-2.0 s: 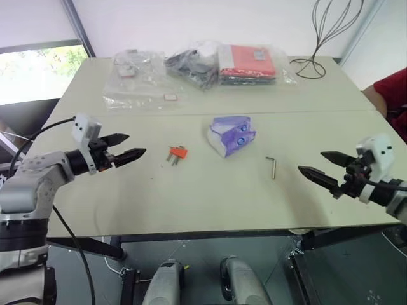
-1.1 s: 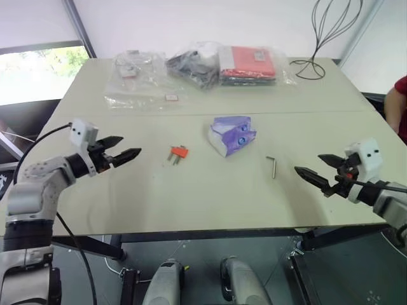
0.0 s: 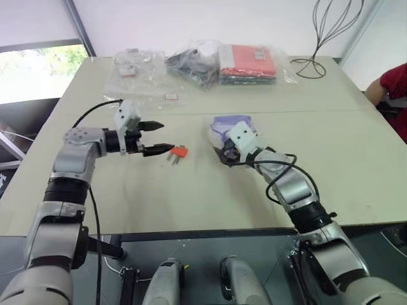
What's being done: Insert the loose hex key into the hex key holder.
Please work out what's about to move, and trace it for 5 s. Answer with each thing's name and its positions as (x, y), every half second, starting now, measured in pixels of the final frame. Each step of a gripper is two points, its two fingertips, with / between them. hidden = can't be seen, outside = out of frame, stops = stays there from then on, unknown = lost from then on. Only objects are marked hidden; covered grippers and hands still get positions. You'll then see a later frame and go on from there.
purple tissue pack: (232, 134) (231, 127) (341, 86) (377, 131) (363, 141) (364, 143) (363, 143) (364, 143) (360, 140) (366, 141) (368, 142)
orange hex key holder: (178, 154) (178, 154) (178, 154) (171, 155) (171, 155) (173, 154) (172, 154) (172, 155) (166, 157) (200, 110) (196, 107)
silver hex key: hidden hidden (275, 166) (266, 163) (266, 163) hidden hidden (267, 164) stops
left gripper: (175, 146)/(165, 126) (173, 148)/(162, 128) (181, 148)/(169, 128) (185, 151)/(173, 132) (176, 152)/(164, 133) (149, 157)/(136, 139) (144, 158)/(130, 139) (147, 158)/(133, 140) (149, 160)/(134, 142) (162, 128)/(148, 112) (199, 109)/(190, 96)
right gripper: (213, 147)/(234, 132) (221, 134)/(234, 125) (323, 96)/(339, 91) (352, 130)/(370, 125) (276, 131)/(300, 119) (208, 154)/(225, 137) (183, 162)/(197, 143) (173, 162)/(187, 147) (170, 161)/(175, 153) (209, 114)/(207, 102) (205, 110)/(202, 97)

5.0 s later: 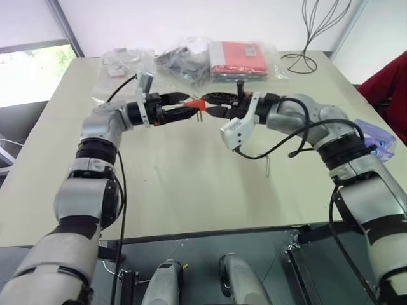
orange hex key holder: (196, 107) (197, 109) (198, 112) (198, 112) (195, 118) (187, 134) (188, 140) (197, 145) (199, 146) (202, 139) (216, 114)
silver hex key: (268, 165) (268, 165) (268, 165) (268, 165) (268, 164) (268, 164) (268, 163) (267, 163) (266, 168) (256, 109) (254, 48)
left gripper: (199, 109)/(190, 96) (204, 113)/(195, 102) (206, 115)/(198, 101) (209, 114)/(203, 104) (206, 118)/(203, 114) (198, 136)/(195, 132) (199, 142)/(195, 137) (208, 148)/(205, 143) (210, 149)/(207, 145) (212, 141)/(209, 137) (228, 114)/(224, 110)
right gripper: (205, 110)/(202, 97) (207, 112)/(204, 99) (207, 115)/(204, 102) (207, 115)/(204, 103) (219, 118)/(219, 105) (249, 126)/(259, 114) (268, 143)/(279, 140) (260, 155)/(270, 151) (255, 162)/(262, 160) (252, 99)/(256, 97) (256, 37)/(261, 36)

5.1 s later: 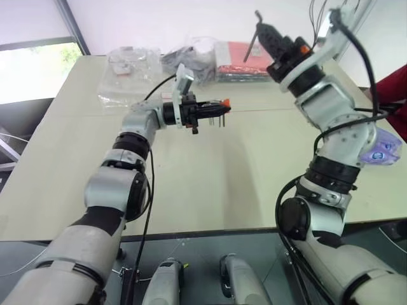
orange hex key holder: (219, 109) (224, 103) (225, 99) (224, 102) (223, 108) (223, 105) (225, 107) (226, 108) (224, 111) (222, 117) (217, 123)
silver hex key: (254, 36) (240, 56) (238, 67) (239, 71) (239, 70) (241, 77) (241, 78) (239, 80) (237, 81) stops
left gripper: (231, 109)/(227, 104) (236, 102)/(232, 98) (237, 98)/(233, 95) (237, 101)/(233, 98) (235, 109)/(231, 104) (235, 106)/(231, 102) (237, 108)/(234, 104) (238, 109)/(234, 105) (236, 112)/(232, 108) (233, 118)/(230, 114) (228, 125)/(225, 121)
right gripper: (257, 25)/(261, 24) (241, 46)/(245, 44) (240, 57)/(244, 55) (240, 61)/(244, 59) (242, 60)/(245, 58) (242, 66)/(246, 64) (241, 67)/(245, 65) (241, 69)/(244, 67) (240, 71)/(244, 69) stops

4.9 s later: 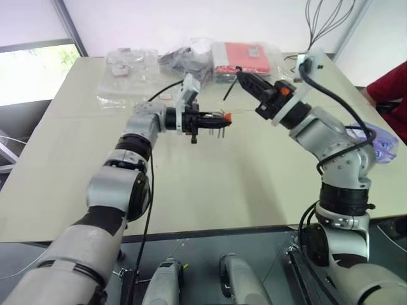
orange hex key holder: (220, 121) (217, 123) (217, 122) (218, 122) (218, 123) (218, 123) (218, 123) (216, 125) (217, 125) (218, 125) (194, 138)
silver hex key: (232, 83) (235, 88) (234, 96) (233, 104) (231, 101) (233, 103) (236, 105) (232, 106) (228, 115) (225, 126) (200, 139)
left gripper: (231, 123)/(228, 119) (228, 125)/(225, 120) (229, 124)/(225, 120) (229, 124)/(225, 119) (229, 126)/(225, 121) (229, 126)/(225, 121) (229, 126)/(225, 121) (228, 128)/(224, 123) (229, 128)/(225, 123) (229, 127)/(225, 123) (204, 139)/(201, 136)
right gripper: (236, 74)/(240, 72) (238, 80)/(241, 78) (236, 88)/(240, 86) (234, 97)/(238, 94) (234, 92)/(238, 90) (237, 95)/(241, 93) (240, 96)/(244, 94) (235, 97)/(239, 94) (227, 101)/(238, 96) (221, 107)/(240, 99) (238, 118)/(257, 110)

